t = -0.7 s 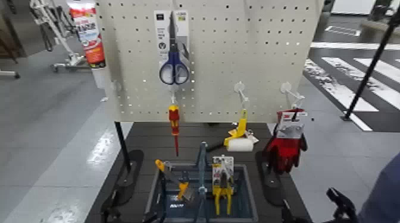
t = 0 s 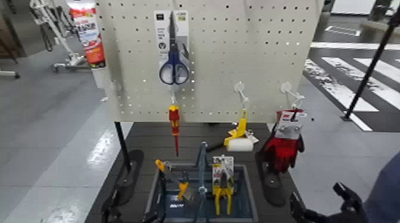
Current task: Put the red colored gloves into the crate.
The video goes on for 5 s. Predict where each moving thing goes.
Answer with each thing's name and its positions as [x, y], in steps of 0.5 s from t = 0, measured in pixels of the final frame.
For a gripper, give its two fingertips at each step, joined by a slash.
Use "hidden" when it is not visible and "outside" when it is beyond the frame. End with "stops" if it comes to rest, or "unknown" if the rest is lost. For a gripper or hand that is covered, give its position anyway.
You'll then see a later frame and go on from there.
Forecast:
red gloves: [286, 140] [286, 140] [286, 141] [285, 141] [285, 141] [285, 141] [282, 139] [278, 135] [279, 131] [283, 128] [277, 133]
robot's left gripper: [119, 195]/[161, 199] [122, 195]/[163, 200] [125, 193]/[165, 199] stops
robot's right gripper: [292, 201]/[336, 189] [304, 170]/[341, 157] [305, 148]/[333, 134] [297, 139]/[321, 124] [291, 134]/[312, 120] [283, 134]/[301, 118] [274, 132]/[287, 120] [276, 125]/[279, 123] [277, 125]/[278, 124] [288, 113]/[289, 112] [280, 123]/[281, 122]

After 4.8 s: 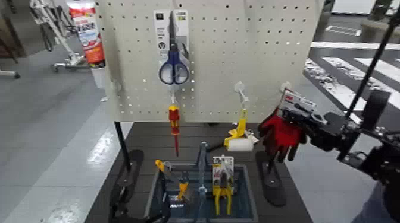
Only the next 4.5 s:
red gloves: [286, 125] [264, 146] [242, 166] [234, 176] [229, 183] [226, 189] [223, 193] stops
robot's right gripper: [285, 115]/[286, 114] [264, 134]/[265, 133] [243, 153]/[244, 152] [230, 166]/[230, 165] [226, 173]/[226, 173] [221, 186]/[231, 176] [224, 192]/[241, 171] [258, 183]/[289, 166] [283, 209]/[328, 199] [282, 216]/[329, 204]

